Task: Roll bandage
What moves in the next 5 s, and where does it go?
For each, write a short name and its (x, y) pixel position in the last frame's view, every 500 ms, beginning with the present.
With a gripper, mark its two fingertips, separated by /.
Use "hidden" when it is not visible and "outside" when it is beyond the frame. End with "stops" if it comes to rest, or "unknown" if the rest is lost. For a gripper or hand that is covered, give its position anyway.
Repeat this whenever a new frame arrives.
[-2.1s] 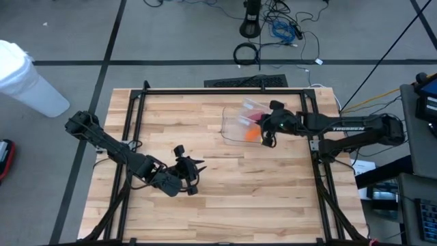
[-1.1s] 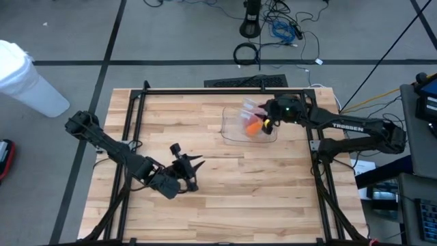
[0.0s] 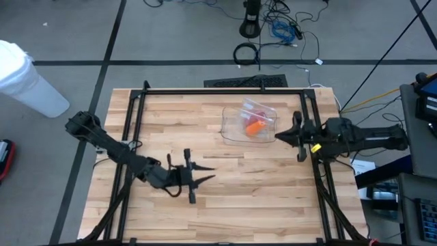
robot's left gripper: (215, 171)/(215, 177) (210, 159)/(211, 164) (199, 151)/(200, 156) (191, 146)/(192, 151) (185, 143)/(187, 148) (189, 148)/(190, 153) (196, 150)/(196, 155) (183, 144)/(183, 149) (177, 141)/(177, 145) (174, 141)/(175, 145) (171, 145)/(171, 150)
robot's right gripper: (275, 135)/(275, 135) (265, 142)/(265, 142) (261, 145)/(261, 145) (265, 140)/(265, 140) (281, 138)/(281, 138) (271, 150)/(271, 150) (269, 146)/(269, 146) (269, 151)/(269, 151) (266, 154)/(266, 154) (266, 153)/(266, 153) (272, 155)/(272, 155)

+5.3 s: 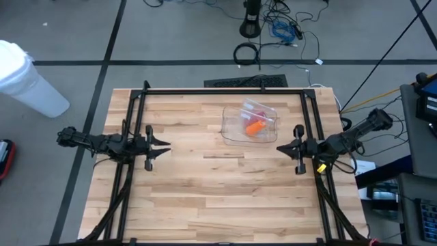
robot's right gripper: (276, 149)/(276, 149) (271, 139)/(271, 139) (276, 138)/(276, 138) (276, 138)/(276, 138) (274, 140)/(274, 140) stops

